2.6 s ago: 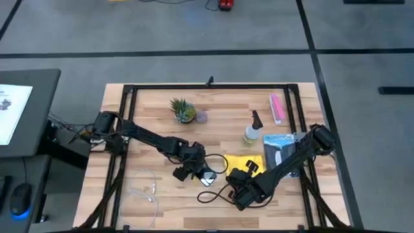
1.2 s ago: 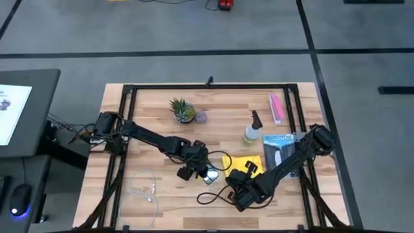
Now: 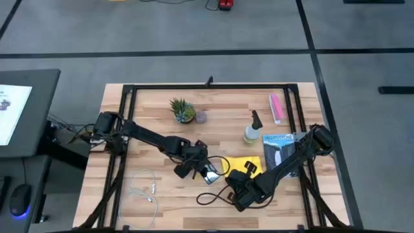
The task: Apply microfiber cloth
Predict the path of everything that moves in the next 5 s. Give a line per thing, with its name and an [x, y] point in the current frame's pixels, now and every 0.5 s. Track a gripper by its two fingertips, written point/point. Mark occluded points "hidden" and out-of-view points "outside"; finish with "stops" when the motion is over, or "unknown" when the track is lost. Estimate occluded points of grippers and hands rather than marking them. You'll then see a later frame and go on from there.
black smartphone: [205, 172] [204, 169] [203, 166] [202, 164] [202, 163] [202, 162] [204, 165] [204, 165] [200, 160] stops
left gripper: [193, 179]/[208, 164] [195, 176]/[207, 162] [197, 174]/[207, 161] [198, 172]/[207, 159] [196, 174]/[206, 159] [194, 175]/[206, 159] [195, 176]/[206, 159] [197, 173]/[207, 159] [199, 170]/[206, 155] [201, 166]/[206, 152] [204, 166]/[207, 152]

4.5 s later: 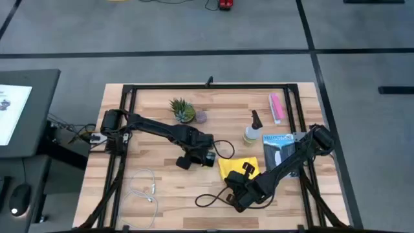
black smartphone: [200, 157] [200, 157] [200, 158] [198, 165] [198, 167] [198, 166] [199, 164] [199, 162] [201, 160] [205, 158] [209, 157]
left gripper: [201, 166]/[206, 152] [204, 166]/[207, 152] [205, 167]/[208, 153] [205, 157]/[207, 147] [200, 171]/[207, 157] [200, 176]/[209, 162] [202, 177]/[211, 162] [204, 177]/[212, 161] [207, 177]/[214, 160] [209, 173]/[216, 157] [210, 169]/[217, 154]

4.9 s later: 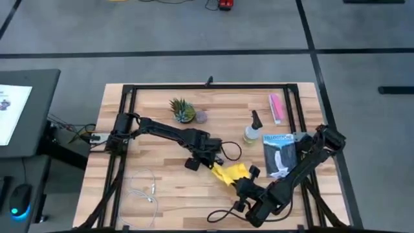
black smartphone: [208, 157] [212, 158] [214, 157] [213, 156] [203, 157] [191, 159] [188, 159] [186, 161] [187, 161] [190, 160] [192, 160]
left gripper: [210, 169]/[217, 154] [211, 169]/[217, 154] [211, 170]/[218, 154] [210, 173]/[216, 155] [208, 177]/[212, 159] [205, 174]/[208, 158] [203, 168]/[205, 155] [198, 169]/[201, 156] [199, 168]/[201, 155] [202, 168]/[203, 155] [204, 167]/[205, 154]
right gripper: [231, 183]/[234, 180] [231, 184]/[234, 180] [232, 186]/[234, 183] [235, 188]/[238, 184] stops

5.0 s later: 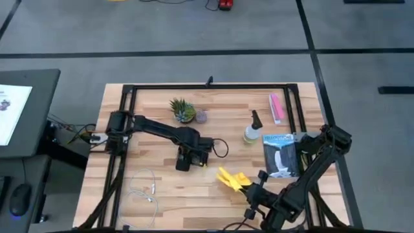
black smartphone: [192, 160] [197, 166] [197, 166] [197, 166] [197, 166] [198, 166] [203, 167] [200, 168] [197, 169] [195, 170] [194, 170]
left gripper: [204, 167]/[205, 154] [197, 165]/[202, 157] [192, 168]/[194, 158] [186, 171]/[187, 160] [179, 177]/[180, 164] [184, 187]/[187, 170] [191, 175]/[193, 161] [184, 171]/[185, 159] [176, 167]/[177, 157] [171, 166]/[172, 157] [175, 172]/[176, 165]
right gripper: [238, 188]/[241, 185] [236, 185]/[239, 181] [230, 177]/[234, 172] [221, 172]/[223, 167] [210, 172]/[210, 161] [208, 172]/[209, 159] [204, 173]/[211, 162] [201, 175]/[205, 163] [198, 178]/[199, 165] [199, 179]/[198, 168] [213, 178]/[215, 170]

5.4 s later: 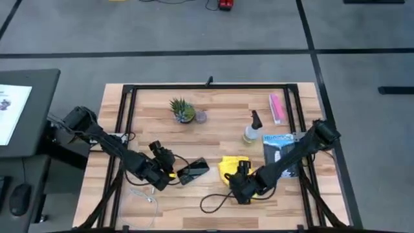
yellow microfiber cloth: [237, 176] [230, 173] [197, 168] [194, 170] [195, 170] [196, 166] [191, 168] [201, 162] [200, 166] [199, 159] [206, 163]
left gripper: [178, 177]/[179, 170] [182, 183]/[184, 173] [181, 181]/[182, 172] [181, 177]/[182, 171] [180, 177]/[182, 171] [180, 177]/[182, 171] [180, 177]/[182, 171] [180, 177]/[182, 170] [180, 178]/[181, 172] [180, 186]/[182, 175] [182, 180]/[184, 169]
right gripper: [224, 177]/[228, 173] [223, 172]/[225, 169] [191, 168]/[192, 164] [187, 170]/[188, 167] [188, 169]/[190, 166] [190, 166]/[191, 162] [184, 166]/[186, 163] [191, 162]/[193, 159] [191, 166]/[193, 163] [193, 162]/[193, 159] [199, 165]/[199, 162]

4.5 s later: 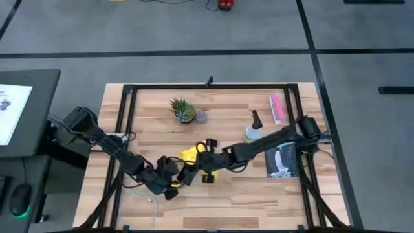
black smartphone: [189, 172] [191, 167] [192, 163] [192, 162] [194, 163] [197, 164] [197, 165] [198, 166] [198, 169] [196, 175] [198, 177]
yellow microfiber cloth: [199, 159] [206, 163] [204, 158] [209, 167] [212, 170] [214, 172] [208, 169] [205, 167] [206, 168] [202, 175] [207, 177]
left gripper: [180, 186]/[182, 175] [182, 180]/[184, 169] [187, 180]/[191, 163] [188, 173]/[194, 157] [192, 172]/[198, 158] [197, 172]/[201, 159] [197, 172]/[201, 159] [197, 173]/[201, 161] [197, 177]/[201, 165] [193, 188]/[199, 173] [194, 189]/[201, 174]
right gripper: [193, 162]/[193, 159] [199, 165]/[199, 162] [198, 160]/[199, 157] [204, 170]/[205, 166] [210, 173]/[211, 170] [215, 177]/[217, 173] [205, 169]/[207, 165] [199, 165]/[201, 162] [198, 168]/[199, 165] [195, 173]/[196, 170] [200, 176]/[201, 172]

